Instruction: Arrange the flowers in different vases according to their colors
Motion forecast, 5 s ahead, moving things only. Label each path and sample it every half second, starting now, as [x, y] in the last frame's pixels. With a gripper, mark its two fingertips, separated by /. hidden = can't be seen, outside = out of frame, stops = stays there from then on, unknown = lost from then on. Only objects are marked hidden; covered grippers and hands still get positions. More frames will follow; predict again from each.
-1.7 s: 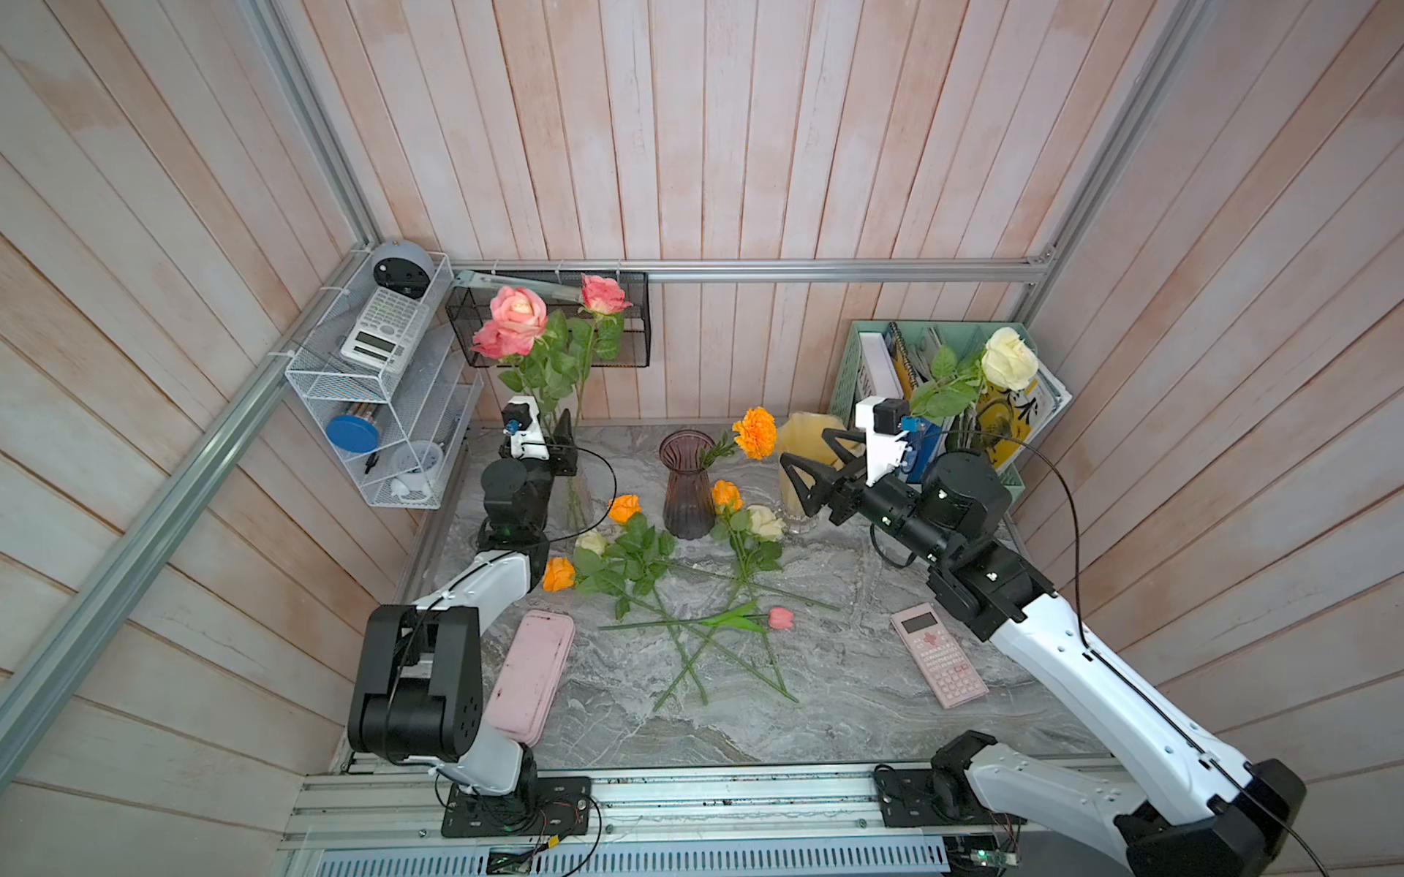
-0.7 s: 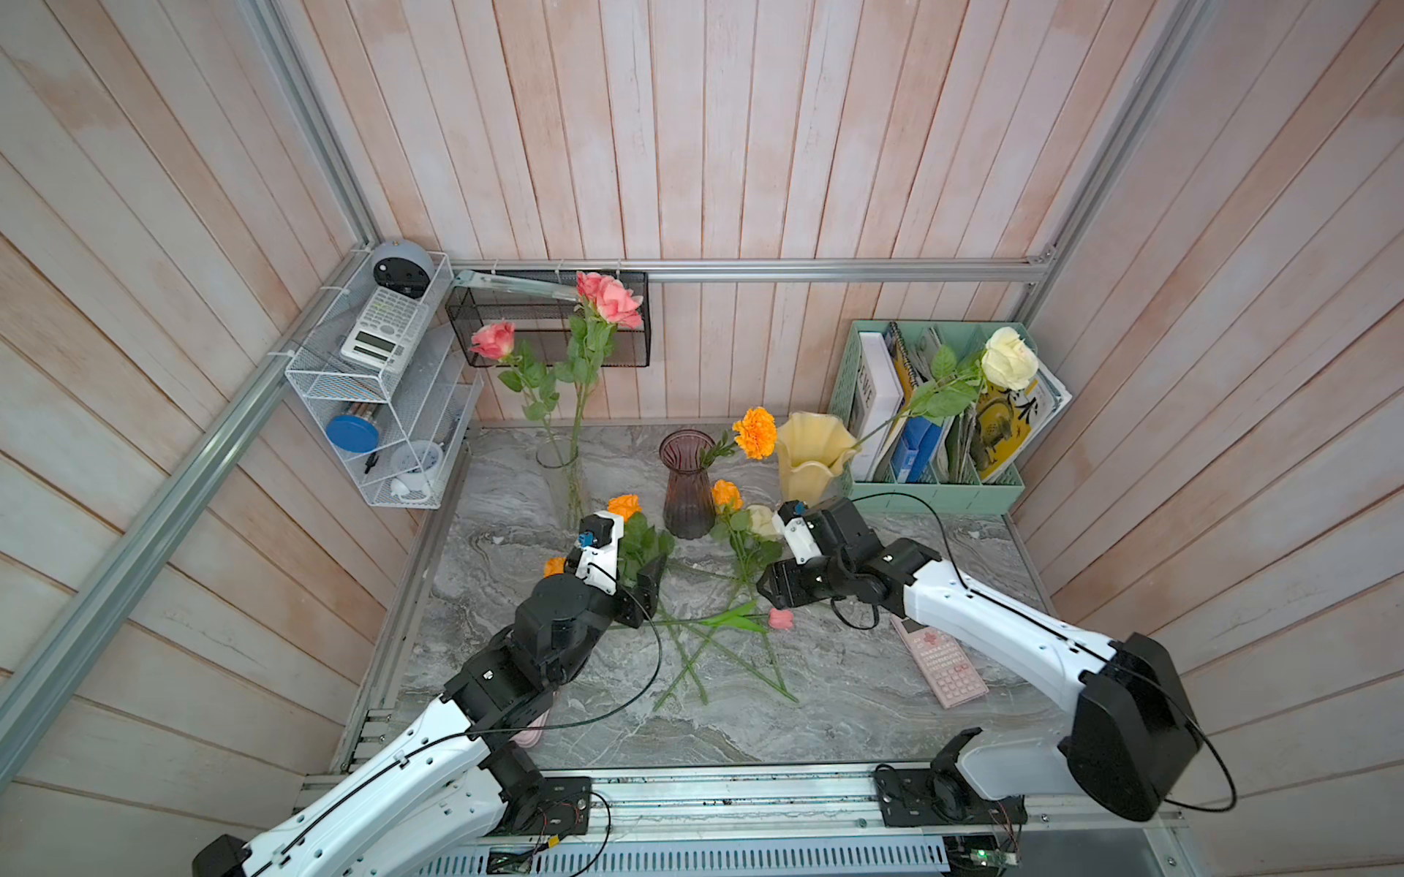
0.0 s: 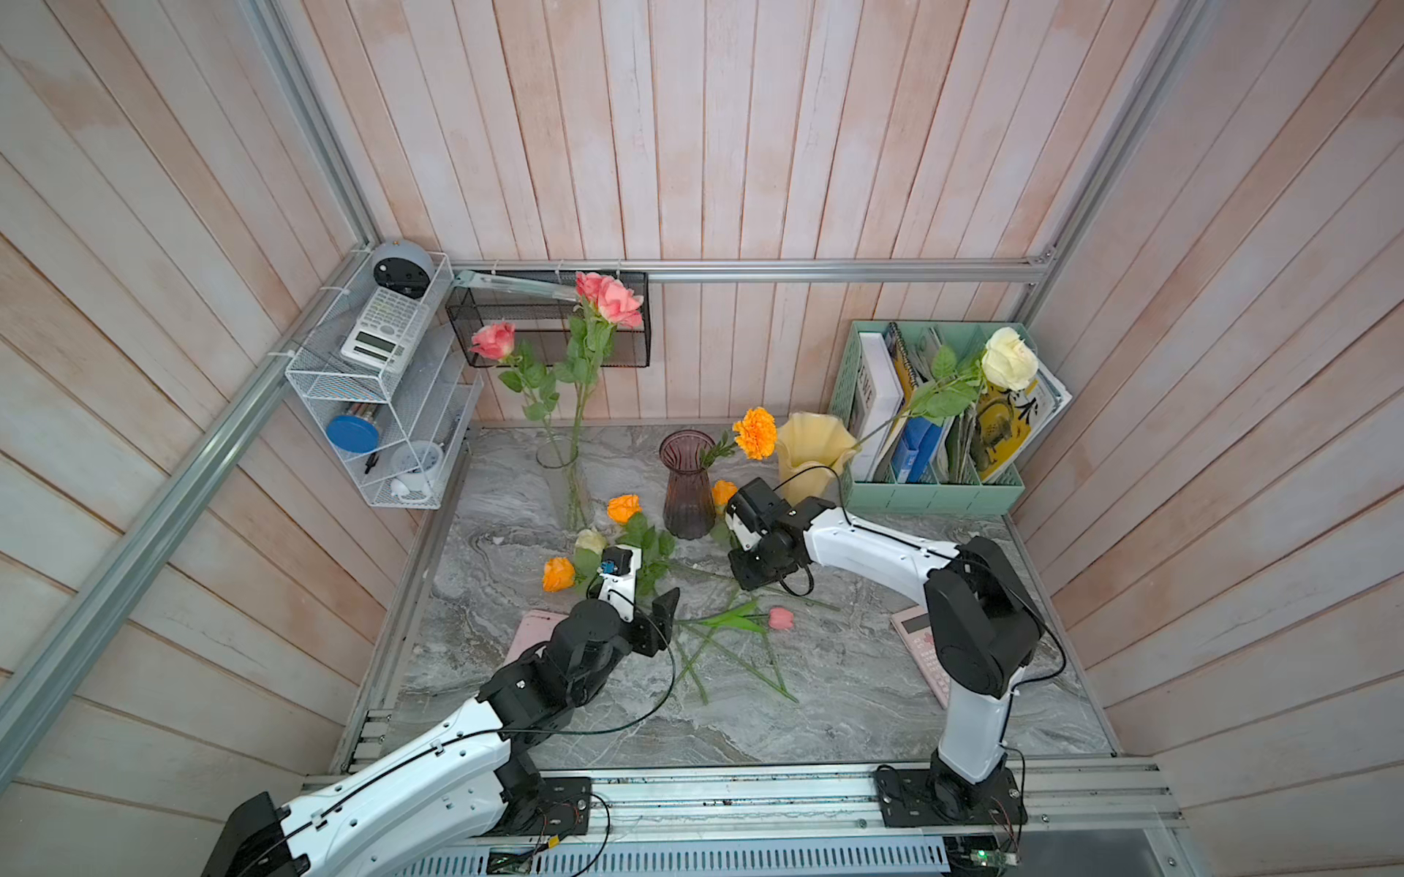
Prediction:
orange rose: [748, 566] [748, 566] [748, 565] [746, 554] [751, 528] [767, 497] [787, 451] [834, 338] [825, 237] [750, 219] [710, 284]
pink tulip: [720, 620] [720, 620] [718, 620] [717, 617] [722, 610] [729, 620] [731, 647] stops
robot's left gripper: [638, 581]/[678, 592] [637, 583]/[677, 594] [638, 582]/[677, 594] [636, 583]/[675, 594] [639, 592]/[676, 603] [654, 594]/[691, 607] [687, 608]/[722, 625] [691, 604]/[726, 621] [684, 607]/[719, 623] [681, 610]/[715, 625] [672, 614]/[707, 628]
robot's right gripper: [738, 581]/[750, 576] [742, 582]/[754, 579] [738, 583]/[753, 580] [742, 584]/[745, 583] [747, 542]/[751, 541] [763, 529]/[767, 528] [786, 489]/[790, 488] [799, 399]/[803, 399] [809, 300]/[814, 299] [714, 292]/[719, 290] [691, 340]/[695, 339]

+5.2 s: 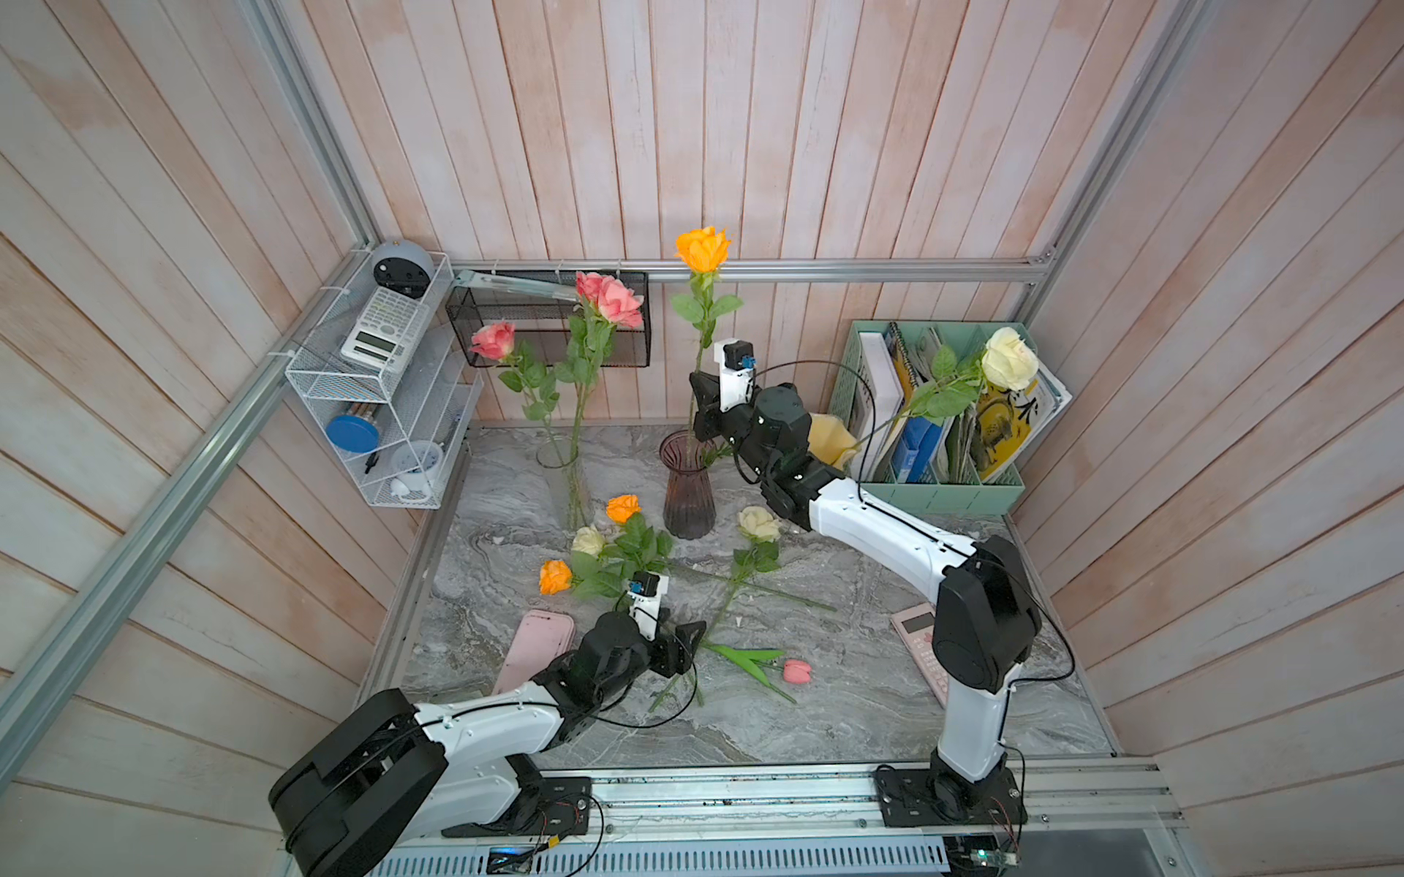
orange rose: [702, 324] [704, 408] stops
robot's left gripper: [669, 612]/[704, 625] [666, 608]/[701, 621] [663, 604]/[699, 617] [680, 588]/[718, 602] [668, 617]/[696, 596] [657, 633]/[687, 609] [662, 626]/[689, 600] [667, 629]/[694, 605] stops
robot's right gripper: [688, 375]/[692, 374] [682, 416]/[713, 403] [725, 374]/[767, 355] [835, 429]/[884, 416] [841, 539]/[884, 532] [834, 548]/[876, 543] [836, 553]/[878, 549] [839, 556]/[881, 552] [840, 562]/[882, 559] [847, 566]/[888, 563] [850, 567]/[892, 565]

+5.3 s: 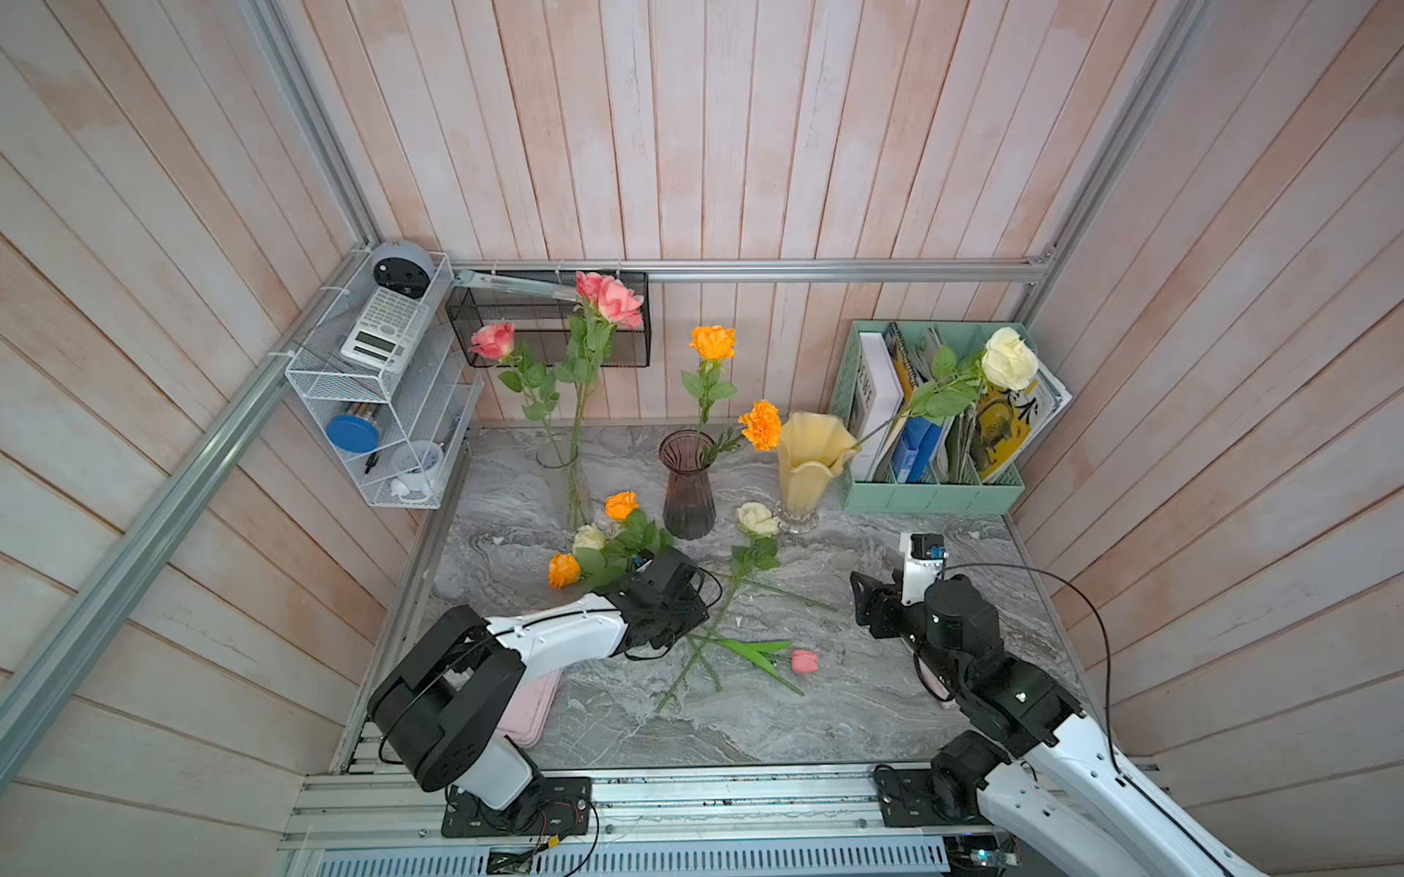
orange rose: [643, 603] [643, 610] [643, 616] [643, 616] [643, 616] [644, 616] [645, 616] [646, 615] [644, 602] [641, 573] [639, 521]
robot's left gripper: [686, 621]/[705, 608] [685, 627]/[706, 615] [682, 636]/[704, 624] [653, 636]/[675, 621] [650, 632]/[666, 620] [652, 631]/[668, 621] [651, 629]/[667, 619] [654, 621]/[660, 616] [650, 598]/[653, 596] [647, 581]/[649, 579] [650, 541]/[652, 540]

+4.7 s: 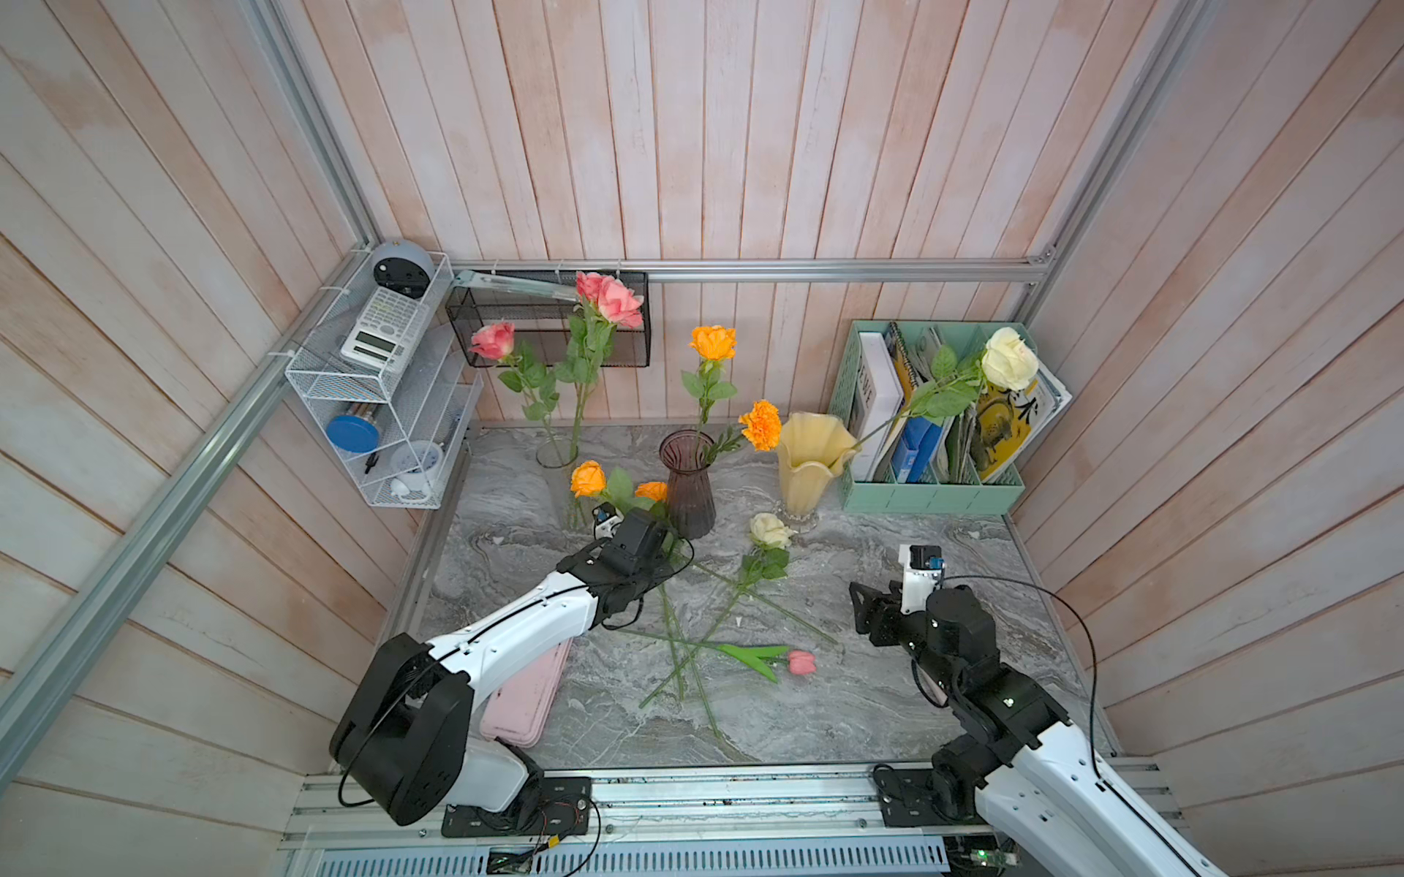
orange rose: [641, 559] [638, 496] [667, 432] [667, 293] [663, 242] [668, 275] [682, 324] [695, 373] stops
robot's left gripper: [649, 566]/[651, 564] [650, 519]/[653, 518] [671, 457]/[674, 457] [669, 333]/[674, 334] [672, 295]/[676, 295] [676, 339]/[680, 339] [652, 387]/[691, 388] [599, 453]/[645, 449] [583, 572]/[623, 563] [666, 604]/[706, 618] [716, 583]/[748, 608]
robot's right gripper: [851, 585]/[890, 584] [848, 585]/[887, 584] [847, 585]/[886, 584] [844, 588]/[883, 586] [843, 590]/[882, 588] [842, 591]/[881, 589] [842, 590]/[881, 588] [789, 594]/[823, 583] [730, 581]/[759, 562] [753, 594]/[786, 581] [818, 600]/[857, 597]

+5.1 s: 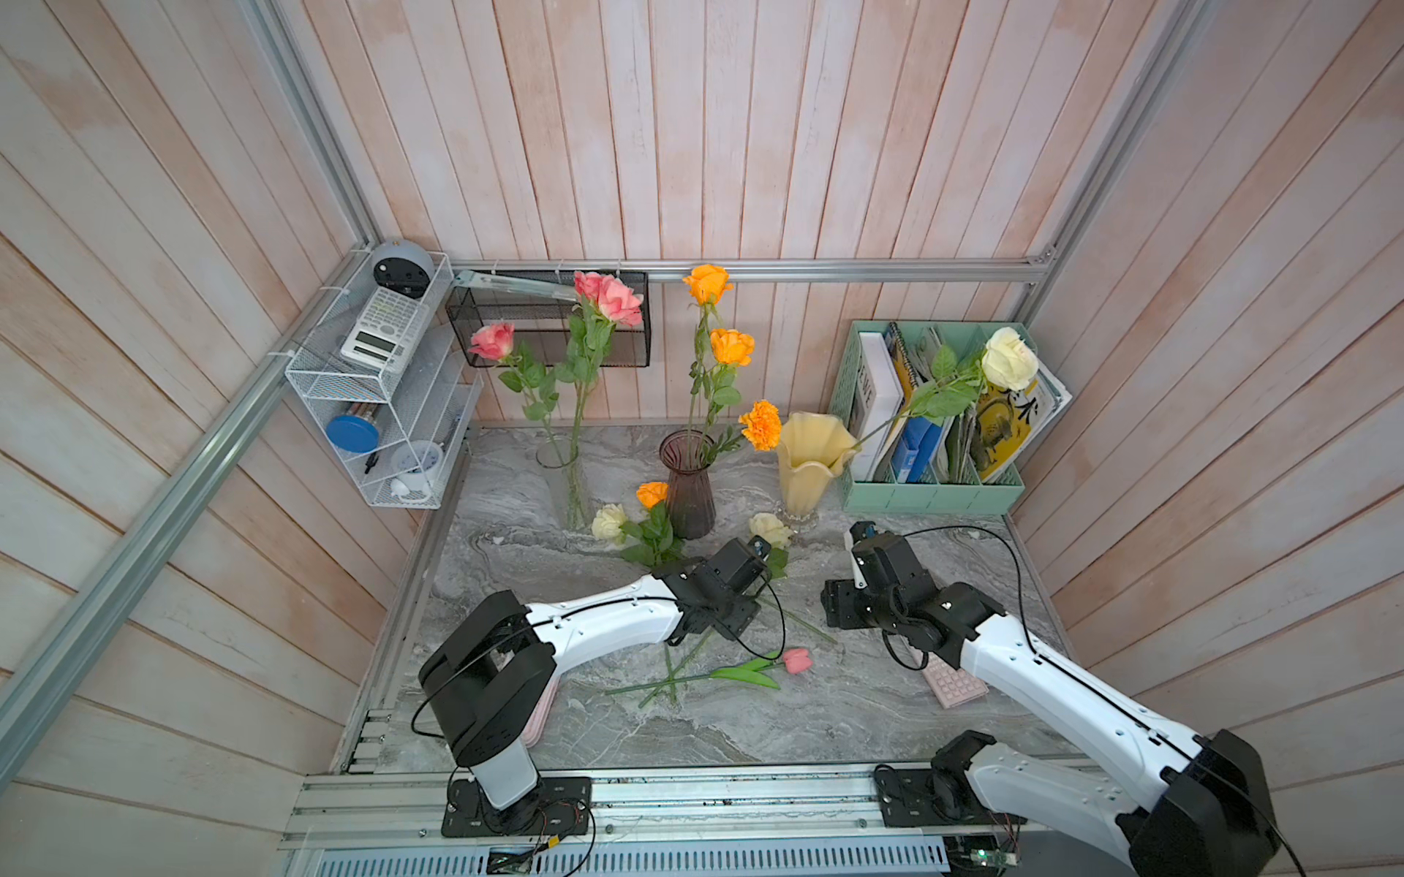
white rose: [735, 592] [735, 592] [733, 590] [747, 578] [761, 544] [779, 502] [860, 360] [851, 294] [845, 408] [882, 417] [882, 414]
robot's left gripper: [715, 586]/[745, 612] [714, 599]/[738, 622] [720, 608]/[730, 618] [732, 600]/[734, 602] [745, 566]/[747, 568] [766, 524]/[768, 526] [847, 392]/[850, 394] [848, 330]/[851, 332] [820, 412]/[847, 428] [756, 438]/[803, 475] [701, 602]/[727, 639]

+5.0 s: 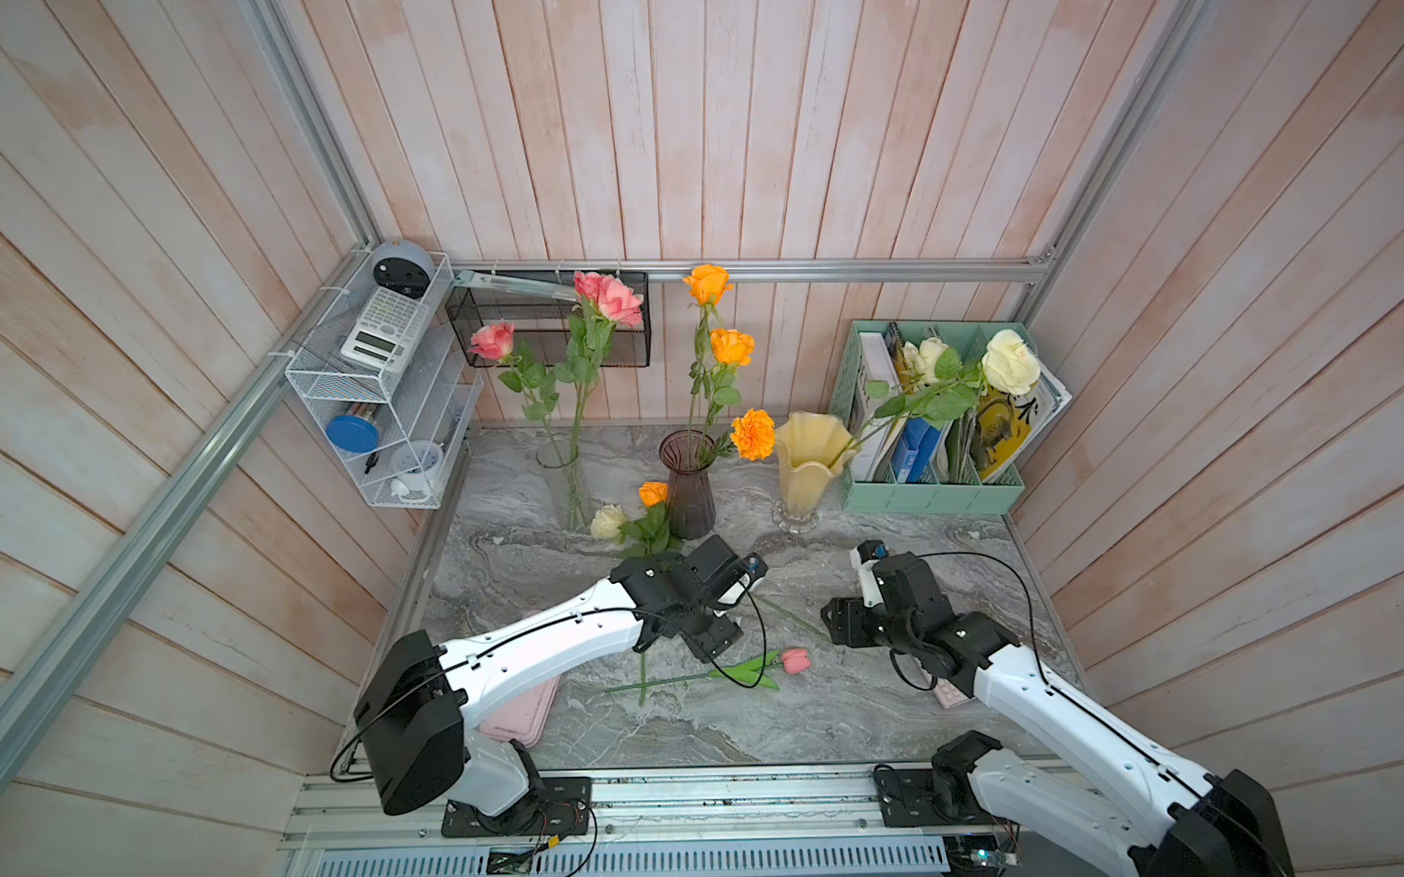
pink tulip: [731, 673] [731, 673] [731, 673] [730, 673] [728, 673] [761, 625] [685, 495] [544, 342] [507, 340] [529, 375] [555, 427]
robot's left gripper: [701, 602]/[727, 639] [677, 652]/[694, 692] [685, 672]/[696, 703] [690, 683]/[693, 692] [692, 685]/[693, 687] [722, 639]/[723, 642] [678, 527]/[680, 529] [549, 358]/[552, 359] [525, 363]/[527, 363] [543, 397]/[545, 397] [557, 425]/[562, 424]
robot's right gripper: [822, 613]/[859, 612] [819, 614]/[855, 612] [816, 613]/[852, 611] [815, 610]/[851, 609] [817, 609]/[852, 607] [847, 589]/[884, 593] [849, 591]/[887, 597] [837, 595]/[873, 601] [828, 597]/[864, 602] [812, 592]/[846, 595] [805, 589]/[838, 591]

